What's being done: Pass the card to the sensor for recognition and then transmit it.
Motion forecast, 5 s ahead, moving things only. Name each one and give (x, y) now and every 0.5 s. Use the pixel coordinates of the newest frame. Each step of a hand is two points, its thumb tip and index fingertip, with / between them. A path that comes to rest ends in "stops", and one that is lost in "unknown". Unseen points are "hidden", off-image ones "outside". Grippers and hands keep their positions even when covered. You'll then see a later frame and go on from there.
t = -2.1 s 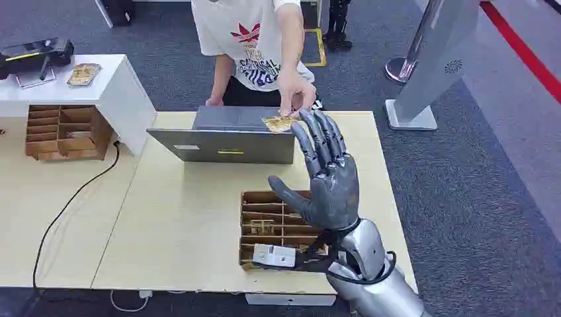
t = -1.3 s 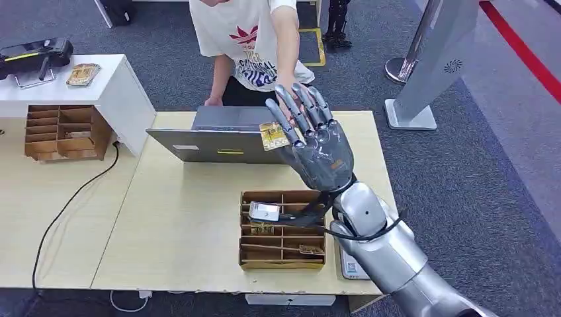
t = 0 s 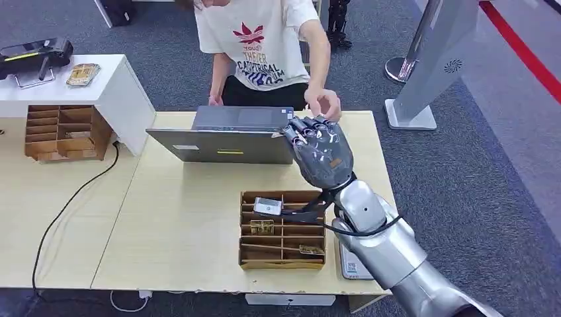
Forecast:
gold printed card: (290, 132) (307, 132) (362, 140) (374, 146) (366, 168) (361, 201) (374, 222) (380, 230) (379, 234) (377, 236) (372, 239)
robot hand: (290, 138)/(284, 131) (297, 137)/(298, 129) (371, 143)/(372, 134) (386, 149)/(389, 139) (379, 169)/(385, 161) (371, 200)/(380, 194) (383, 222)/(391, 216) (390, 231)/(398, 224) (388, 235)/(398, 228) (385, 237)/(394, 230) (379, 240)/(387, 232)
human hand on the right: (316, 115)/(326, 118) (331, 125)/(343, 129) (330, 139)/(337, 138) (327, 138)/(334, 139) stops

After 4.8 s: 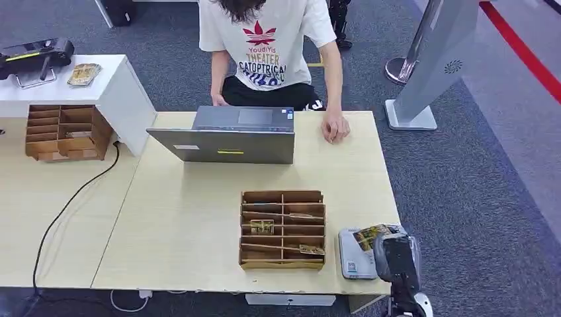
gold printed card: (373, 237) (370, 242) (367, 246) (368, 248) (368, 249) (368, 249) (366, 249) stops
robot hand: (380, 239)/(390, 231) (376, 241)/(383, 233) (371, 243)/(376, 235) (370, 244)/(376, 236) (370, 245)/(376, 237) (369, 245)/(375, 238) (368, 246)/(373, 238) stops

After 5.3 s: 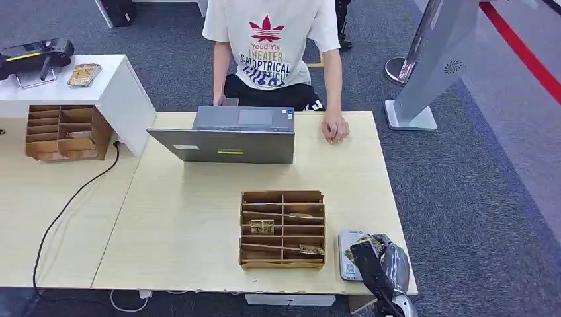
gold printed card: (361, 250) (361, 250) (361, 250) (361, 250) (361, 250) (361, 250) (361, 250) (361, 250) (364, 244) (362, 230) (342, 202)
robot hand: (364, 246)/(368, 238) (364, 246)/(368, 238) (364, 246)/(368, 238) (364, 246)/(368, 238) (364, 246)/(368, 238) (364, 246)/(368, 238) (364, 246)/(368, 238) (364, 246)/(368, 238) (368, 243)/(371, 235) (370, 231)/(372, 223) (353, 203)/(354, 195)

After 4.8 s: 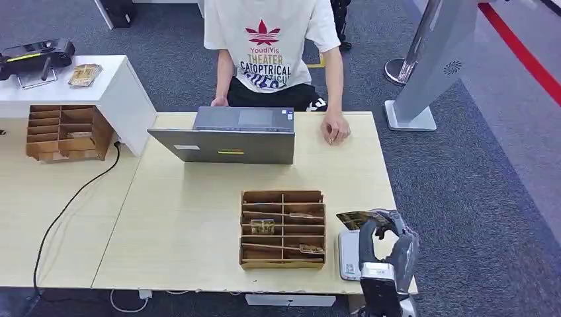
gold printed card: (359, 220) (316, 175) (301, 132) (300, 119) (301, 116) hidden (351, 131) (346, 144) (347, 150) (346, 146) (347, 145)
robot hand: (371, 222)/(373, 215) (326, 174)/(327, 165) (310, 131)/(309, 121) (304, 118)/(306, 104) (294, 124)/(304, 94) (283, 143)/(316, 78) (281, 156)/(326, 93) (280, 210)/(320, 142) (286, 244)/(321, 177) (303, 252)/(314, 217) (306, 262)/(309, 238)
human hand on the right: (325, 138)/(330, 143) (310, 123)/(325, 133) (289, 110)/(306, 121) (296, 111)/(308, 117) (308, 115)/(317, 120) (341, 118)/(350, 122) (347, 131)/(356, 138) (343, 141)/(354, 143) (344, 147)/(359, 148) (344, 144)/(354, 146) (345, 141)/(353, 143)

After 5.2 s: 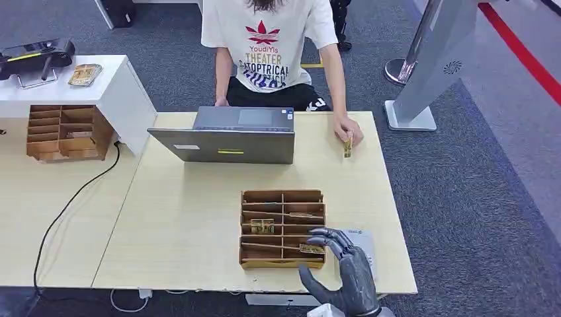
robot hand: (302, 268)/(309, 241) (305, 266)/(307, 243) (309, 263)/(308, 255) (309, 265)/(308, 245) (310, 264)/(309, 242) (315, 260)/(314, 243) (319, 260)/(318, 245) (320, 261)/(319, 248) (323, 260)/(320, 249) (324, 257)/(321, 247) (324, 252)/(320, 243)
human hand on the right: (345, 140)/(354, 143) (344, 138)/(352, 141) (340, 137)/(346, 140) (337, 140)/(344, 143) (339, 144)/(345, 142) (345, 147)/(352, 145) (347, 146)/(355, 148) (344, 141)/(351, 144) (343, 139)/(349, 141) (349, 141)/(358, 141) (352, 144)/(366, 142)

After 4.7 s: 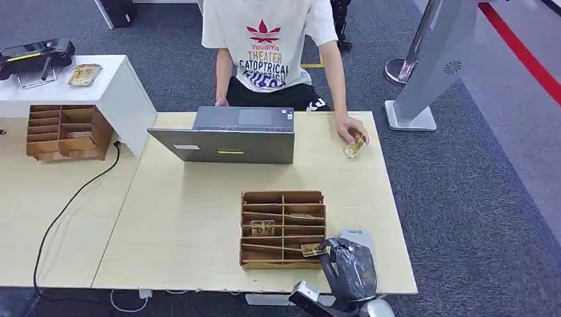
gold printed card: (355, 145) (355, 148) (349, 151) (344, 152) (343, 151) (343, 150) (343, 150) (343, 150) hidden (343, 150) hidden
gold printed card: (314, 250) (311, 249) (314, 249) (316, 250) (317, 247) (318, 235) (318, 209) (319, 177) (322, 153) (320, 108) (309, 102)
robot hand: (324, 256)/(321, 245) (324, 250)/(319, 241) (324, 248)/(319, 239) (325, 246)/(319, 239) (328, 242)/(321, 236) (331, 231)/(325, 224) (333, 205)/(326, 198) (336, 174)/(328, 166) (337, 150)/(330, 143) (334, 105)/(329, 96) (320, 100)/(318, 88)
human hand on the right: (352, 143)/(365, 141) (352, 145)/(367, 143) (344, 146)/(357, 152) (340, 148)/(351, 154) (338, 149)/(347, 152) (334, 148)/(341, 152) (333, 147)/(341, 150) (333, 145)/(341, 147) (316, 116)/(327, 124) (297, 94)/(313, 105) (302, 86)/(309, 93)

